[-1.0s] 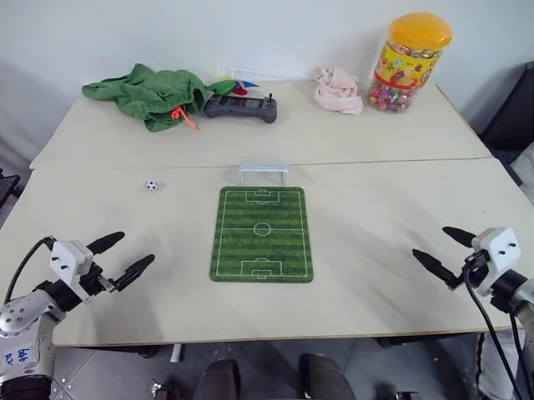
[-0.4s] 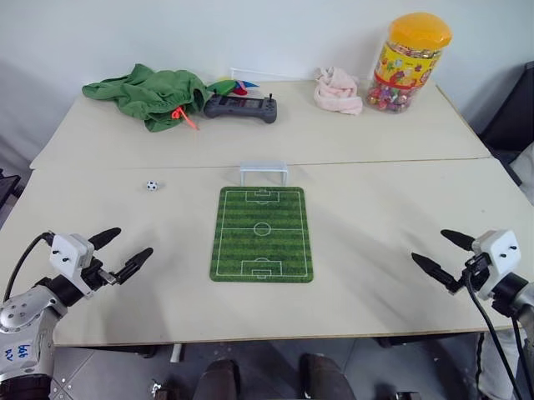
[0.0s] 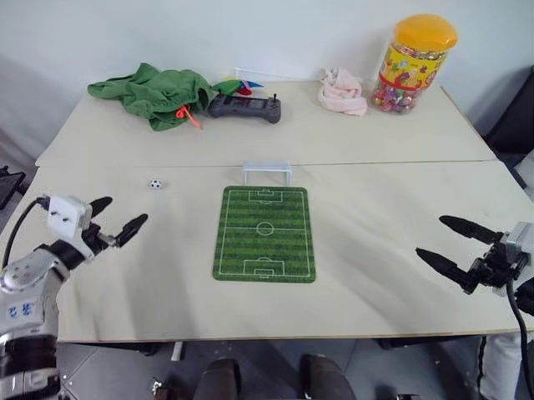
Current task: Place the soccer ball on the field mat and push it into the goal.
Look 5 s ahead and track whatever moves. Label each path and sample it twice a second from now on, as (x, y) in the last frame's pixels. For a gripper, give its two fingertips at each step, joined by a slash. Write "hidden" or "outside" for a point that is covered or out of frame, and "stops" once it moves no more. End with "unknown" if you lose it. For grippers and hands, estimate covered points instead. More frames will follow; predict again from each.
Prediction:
miniature soccer ball: (155, 184) (157, 183) (163, 182) (169, 184) (170, 185) (198, 210) (239, 257) (260, 270) stops
left gripper: (113, 198)/(148, 215) (133, 173)/(167, 181) (154, 181)/(184, 188) (164, 179)/(186, 183) (171, 178)/(185, 181) (207, 202)/(216, 209) (254, 248)/(259, 262) (276, 263)/(279, 278) (278, 259)/(279, 274) (278, 248)/(282, 283) (274, 244)/(275, 270)
right gripper: (439, 217)/(416, 248) (429, 228)/(407, 262) (447, 237)/(423, 269) (457, 234)/(431, 266) (461, 225)/(434, 258) (446, 236)/(426, 274) (421, 262)/(414, 309) (405, 282)/(394, 330) (410, 282)/(395, 327) (411, 277)/(396, 321) (414, 275)/(399, 318)

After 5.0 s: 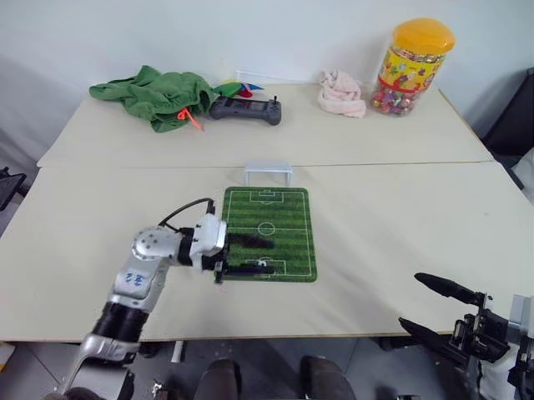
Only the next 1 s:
miniature soccer ball: (261, 266) (263, 265) (277, 211)
left gripper: (274, 244)/(275, 270) (272, 288)/(272, 294) (275, 216)/(276, 221)

